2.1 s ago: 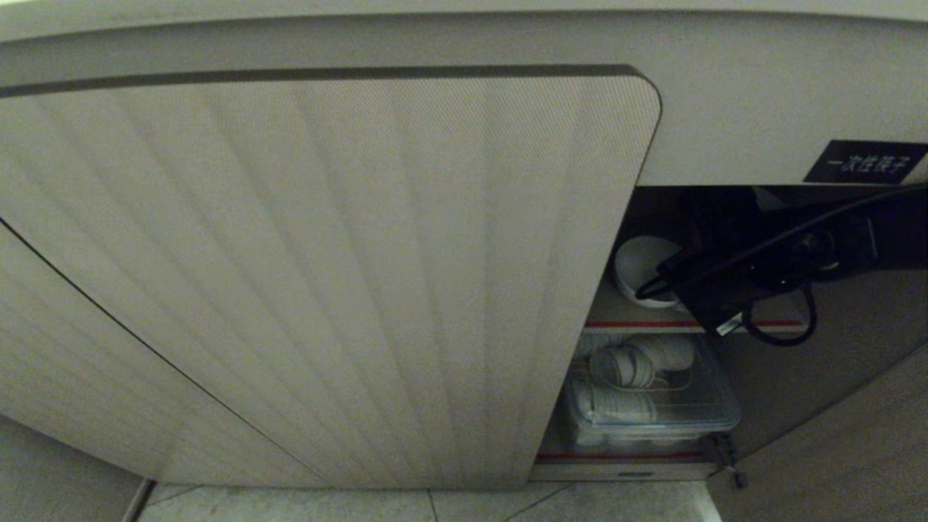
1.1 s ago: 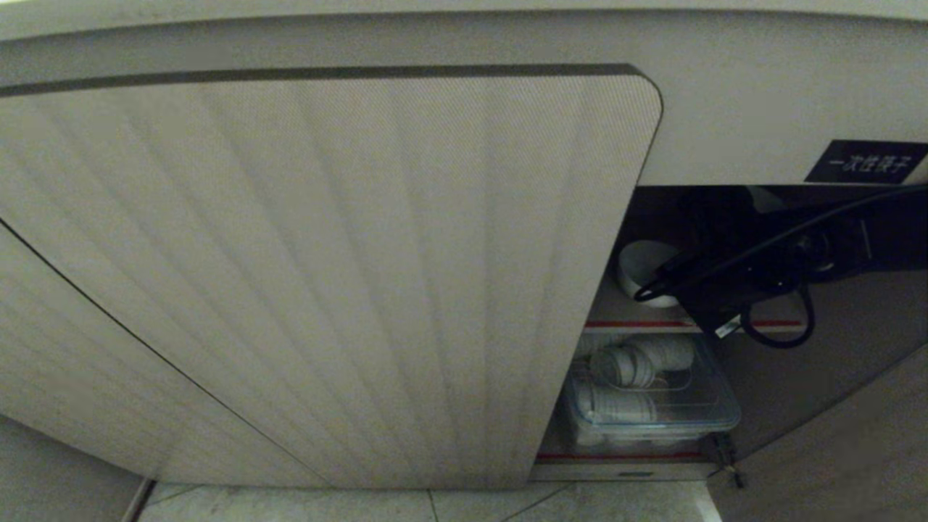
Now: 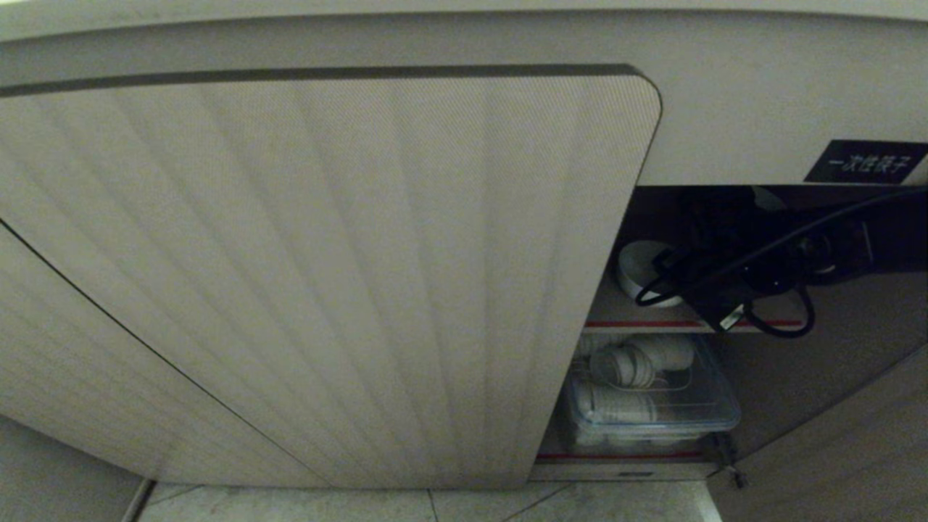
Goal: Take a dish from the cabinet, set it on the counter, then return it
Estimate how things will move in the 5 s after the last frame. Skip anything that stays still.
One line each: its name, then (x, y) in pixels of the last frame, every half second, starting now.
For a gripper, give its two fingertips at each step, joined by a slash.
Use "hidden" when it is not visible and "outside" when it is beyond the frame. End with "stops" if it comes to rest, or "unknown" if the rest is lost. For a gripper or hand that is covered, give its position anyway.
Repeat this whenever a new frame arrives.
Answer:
robot's right gripper: (651, 272)/(701, 318) (651, 272)/(707, 316) (648, 270)/(710, 306) (651, 277)/(716, 309) (654, 279)/(721, 309) (653, 268)/(719, 297) (655, 270)/(722, 298) (657, 272)/(725, 297) (658, 273)/(728, 293) stops

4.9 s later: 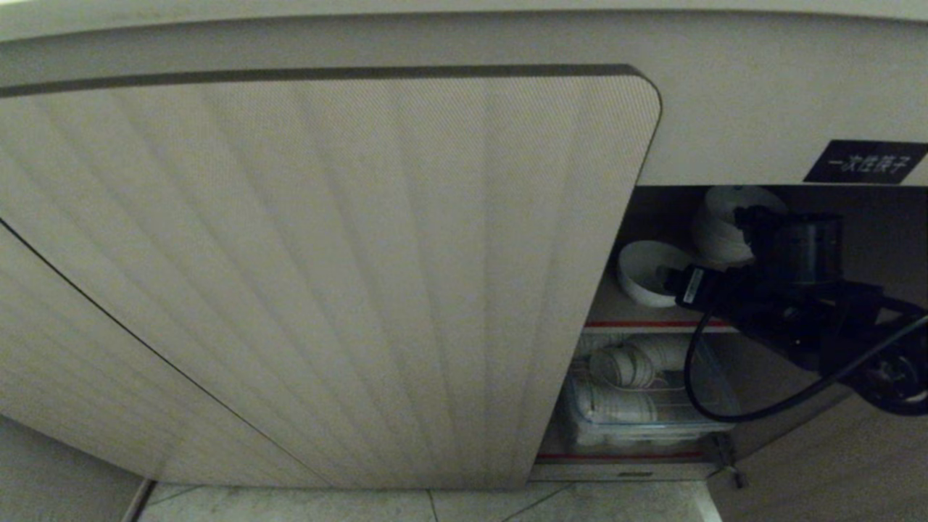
robot's right gripper: (660, 272)/(731, 288) (651, 277)/(721, 287) (661, 274)/(712, 281) (685, 271)/(688, 272) (686, 275)/(689, 276) (693, 280)/(696, 281) (703, 296)/(706, 296) (720, 309)/(723, 310) (740, 330)/(743, 329) (763, 330)/(766, 330) (804, 363)/(808, 362)

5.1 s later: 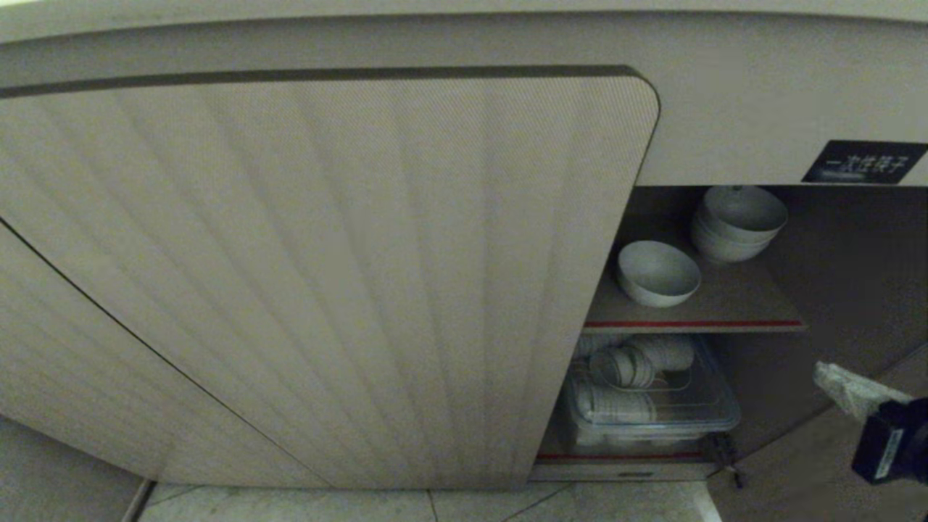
small white bowl: (658, 274) (658, 274) (658, 274) (658, 274) (658, 274) (658, 274) (654, 266) (639, 237) (623, 207) (612, 185) (604, 171)
ribbed beige cabinet door: (858, 464) (858, 464) (858, 464) (858, 464) (858, 464) (858, 464) (857, 453) (852, 412) (847, 370) (840, 332) (831, 299)
robot's right gripper: (819, 372)/(822, 371) (873, 400)/(876, 400) (918, 445)/(922, 445) outside outside stops

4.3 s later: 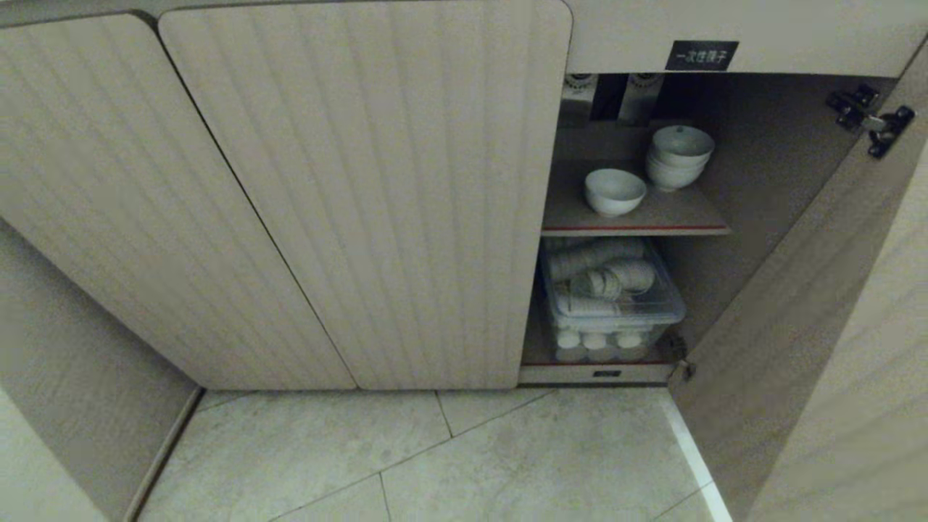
small white bowl: (615, 191) (608, 178) (601, 164) (596, 155) (592, 155) (573, 154) (529, 154) (487, 155) (469, 155) stops
ribbed beige cabinet door: (844, 348) (835, 314) (827, 281) (821, 258) (818, 257) (803, 248) (770, 228) (733, 214) (716, 209) stops

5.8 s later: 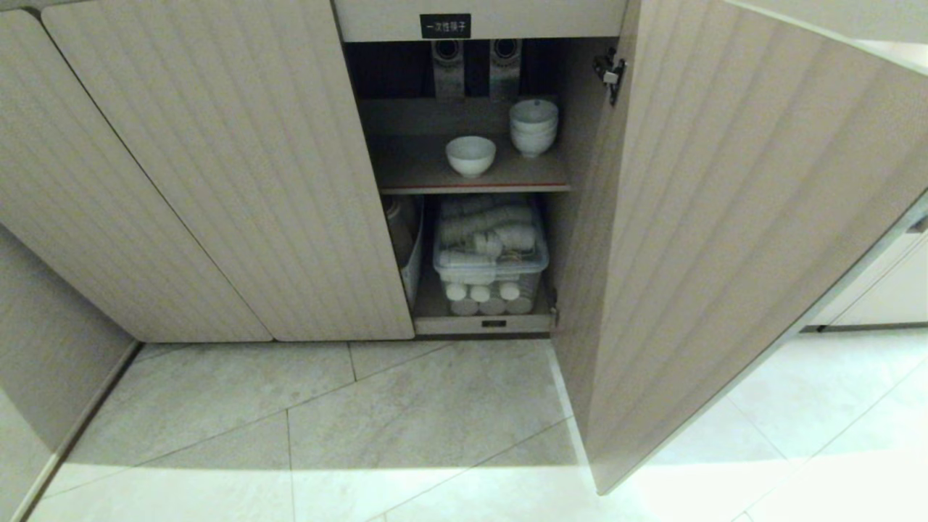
ribbed beige cabinet door: (719, 210) (719, 210) (719, 210) (719, 210) (719, 210) (719, 210) (719, 210) (715, 208) (699, 204) (681, 202) (661, 200)
robot's right gripper: outside outside outside (893, 328)/(895, 328) (852, 287)/(854, 287) (835, 264)/(836, 264) (817, 256)/(817, 256) (793, 243)/(792, 243) (752, 239)/(751, 239) (714, 230)/(713, 229) (679, 231)/(679, 230)

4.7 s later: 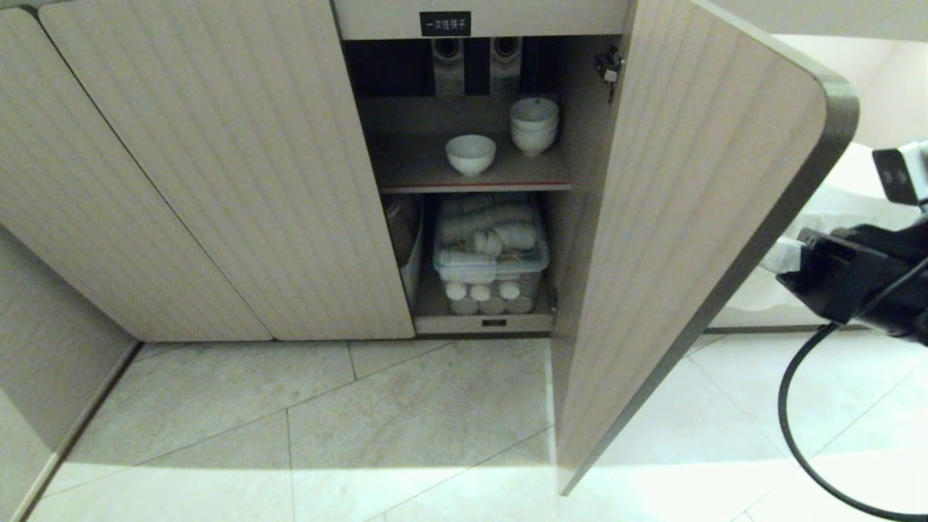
ribbed beige cabinet door: (676, 202) (655, 200) (636, 199) (591, 205) (532, 195) (497, 180) (476, 169) (478, 164) (480, 159) stops
robot's right gripper: (701, 229)/(701, 229) (671, 231)/(671, 230) (652, 216)/(652, 216) (608, 185)/(609, 185) (552, 157)/(553, 156) (527, 139)/(528, 139) (532, 139)/(534, 139) (537, 163)/(539, 163) (543, 174)/(545, 174) stops

